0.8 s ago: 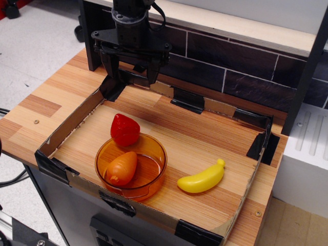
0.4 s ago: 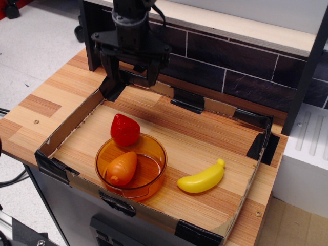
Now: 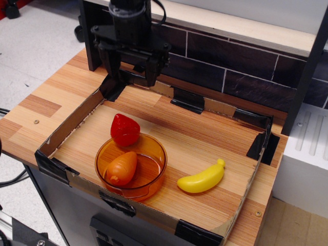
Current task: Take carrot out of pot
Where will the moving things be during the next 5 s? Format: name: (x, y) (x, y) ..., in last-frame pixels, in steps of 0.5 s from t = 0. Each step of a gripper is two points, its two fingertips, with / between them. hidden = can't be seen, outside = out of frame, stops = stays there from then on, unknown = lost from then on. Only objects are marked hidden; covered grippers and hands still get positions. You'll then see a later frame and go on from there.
orange toy carrot: (122, 168) (122, 168) (122, 168) (122, 168) (124, 170) (123, 171) (121, 173) (118, 157) (125, 118) (142, 92) (146, 90)
black robot gripper: (113, 78)/(151, 86) (110, 109)/(145, 130) (112, 142)/(145, 168) (113, 155)/(146, 179) (113, 164)/(145, 186) (113, 169)/(142, 189) (113, 172)/(137, 188) (109, 154)/(133, 170) (114, 115)/(143, 129) (129, 90)/(159, 102) (132, 89)/(161, 100)

